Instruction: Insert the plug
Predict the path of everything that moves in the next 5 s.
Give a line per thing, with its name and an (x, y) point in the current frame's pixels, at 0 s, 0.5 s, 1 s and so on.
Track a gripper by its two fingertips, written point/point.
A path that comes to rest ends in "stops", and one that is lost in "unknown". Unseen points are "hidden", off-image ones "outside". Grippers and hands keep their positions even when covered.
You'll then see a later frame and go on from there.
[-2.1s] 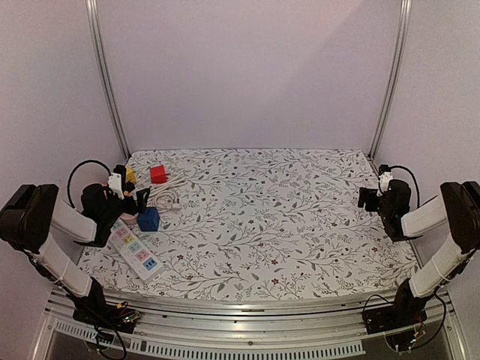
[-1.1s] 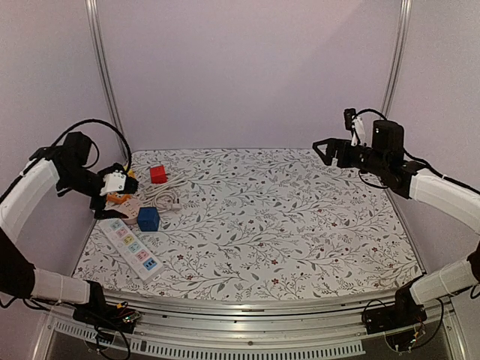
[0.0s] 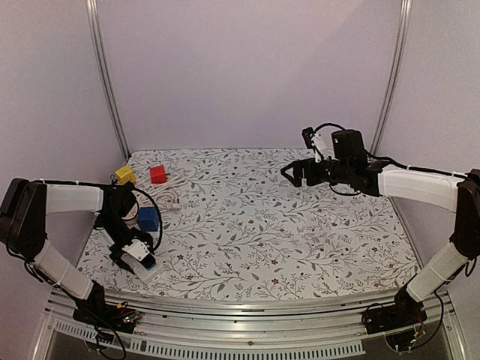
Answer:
white power strip: (131, 247) (165, 249) (227, 233) (243, 233) stops
blue cube plug: (149, 219) (156, 215) (167, 210) (167, 210) (167, 210) (167, 210) (167, 210) (170, 207) (177, 201) (184, 190) (191, 190)
robot's left gripper: (153, 255)/(134, 273) (193, 249)/(182, 270) (261, 225)/(261, 246) (267, 224)/(272, 247) (179, 135)/(193, 154) (136, 176)/(153, 182) (150, 203)/(174, 202) (157, 210)/(177, 208) (166, 201)/(178, 204) (187, 180)/(186, 195) (195, 184)/(190, 202)
robot's right gripper: (281, 172)/(302, 167) (286, 172)/(310, 169) (310, 165)/(337, 164) (320, 167)/(347, 166) (320, 167)/(347, 168) (314, 174)/(341, 174) (308, 179)/(335, 182) (307, 179)/(333, 183) (297, 183)/(323, 181) (231, 194)/(238, 164) (195, 213)/(202, 185)

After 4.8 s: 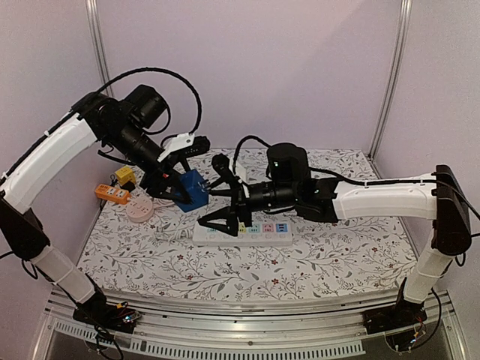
blue cube plug: (191, 191) (193, 189) (199, 182) (215, 160) (214, 157) (213, 158) (220, 162) (220, 167) (218, 170) (213, 180) (210, 187)
robot's left gripper: (194, 183)/(190, 201) (196, 182)/(190, 200) (196, 174)/(189, 202) (141, 144)/(142, 190) (186, 140)/(191, 189) (202, 131)/(209, 178) (199, 135)/(202, 178) (207, 150)/(206, 185) (212, 156)/(210, 183) (204, 156)/(204, 189) (204, 174)/(198, 193)
robot's right gripper: (200, 221)/(205, 191) (191, 204)/(195, 184) (197, 200)/(199, 183) (216, 164)/(223, 164) (210, 165)/(216, 165) (210, 169)/(214, 165) (221, 180)/(222, 161) (218, 188)/(220, 162) (219, 189)/(220, 162) (218, 195)/(225, 159) (216, 186)/(229, 160)

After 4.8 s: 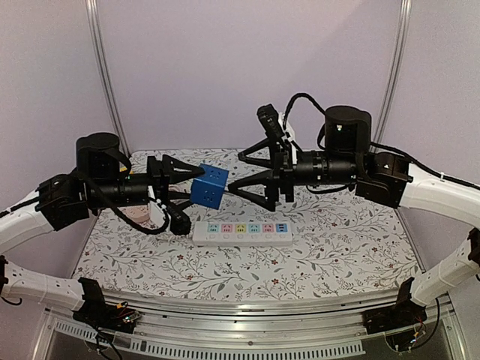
blue cube plug: (209, 186) (210, 188) (211, 189) (212, 190) (210, 186) (208, 189) (202, 207) (201, 221) (208, 220) (211, 219) (211, 218)
robot's left gripper: (203, 172)/(198, 196) (203, 176)/(197, 193) (201, 179)/(194, 201) (191, 156)/(189, 210) (208, 174)/(207, 212) (209, 175)/(207, 205) (200, 197)/(200, 219) (208, 200)/(202, 217) (214, 205)/(209, 220) (211, 211)/(207, 225) (212, 210)/(209, 224)
robot's right gripper: (229, 188)/(239, 158) (207, 202)/(219, 179) (208, 204)/(213, 186) (217, 207)/(219, 182) (214, 204)/(217, 177) (214, 205)/(217, 177) (239, 182)/(260, 161) (268, 200)/(293, 195) (273, 207)/(298, 203) (272, 204)/(297, 200) (273, 204)/(298, 199)

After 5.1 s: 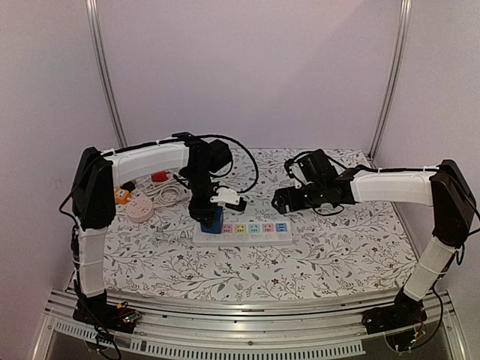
red cube plug: (158, 174) (158, 174) (158, 174) (158, 174) (158, 174) (158, 174) (158, 174) (158, 174) (159, 177) (164, 142) (177, 152)
robot's left gripper: (213, 212)/(209, 227) (210, 217)/(208, 231) (210, 220)/(208, 235) (210, 217)/(210, 234) (215, 198)/(215, 223) (144, 141)/(158, 158) (146, 160)/(156, 174) (158, 167)/(165, 179) (159, 174)/(163, 182) (162, 135)/(163, 150) (197, 167)/(185, 192)
robot's right gripper: (273, 203)/(298, 199) (274, 202)/(298, 197) (274, 199)/(300, 194) (275, 196)/(300, 192) (275, 194)/(301, 190) (276, 192)/(302, 188) (274, 191)/(301, 187) (266, 190)/(294, 183) (263, 191)/(291, 184) (260, 178)/(289, 172) (239, 166)/(263, 162)

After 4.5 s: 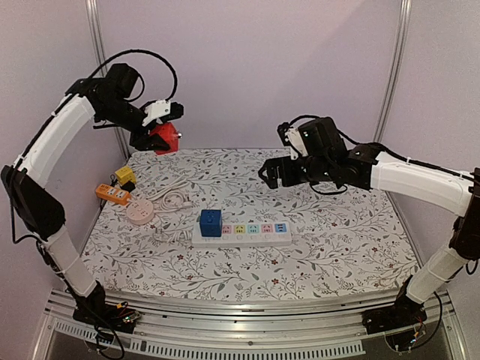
red cube plug: (164, 139) (178, 153) (192, 166) (204, 177) (202, 173) (219, 177) (235, 197) (237, 205) (236, 212) (240, 208) (244, 202)
robot's left gripper: (168, 131)/(167, 148) (197, 176)/(185, 201) (214, 180)/(204, 194) (211, 173)/(205, 186) (211, 169)/(204, 183) (207, 169)/(196, 201) (214, 197)/(195, 238) (235, 182)/(215, 226) (238, 199)/(228, 223) (235, 183)/(232, 207) (240, 192)/(243, 208)
robot's right gripper: (259, 174)/(287, 169) (239, 168)/(263, 164) (233, 188)/(255, 174) (207, 198)/(231, 174) (195, 188)/(211, 173) (204, 201)/(214, 184) (242, 214)/(235, 196) (245, 220)/(236, 202) (245, 225)/(234, 206) (259, 200)/(261, 174) (275, 205)/(286, 181)

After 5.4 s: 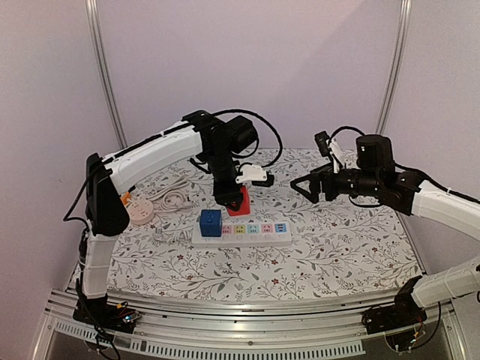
red cube plug: (238, 201) (237, 210) (239, 217) (239, 219) (237, 221) stops
robot's left gripper: (235, 192)/(235, 208) (234, 204)/(234, 219) (238, 208)/(238, 224) (237, 213)/(236, 228) (235, 212)/(235, 227) (233, 215)/(232, 230) (234, 219)/(234, 233) (240, 211)/(240, 235) (189, 136)/(199, 161) (111, 145)/(131, 152) (112, 164)/(131, 166)
robot's right gripper: (291, 185)/(310, 175) (286, 203)/(308, 199) (285, 205)/(307, 202) (285, 206)/(307, 202) (285, 206)/(307, 202) (285, 205)/(307, 202) (285, 206)/(307, 202) (285, 205)/(307, 202) (286, 199)/(309, 198) (280, 197)/(302, 195) (261, 190)/(286, 187)

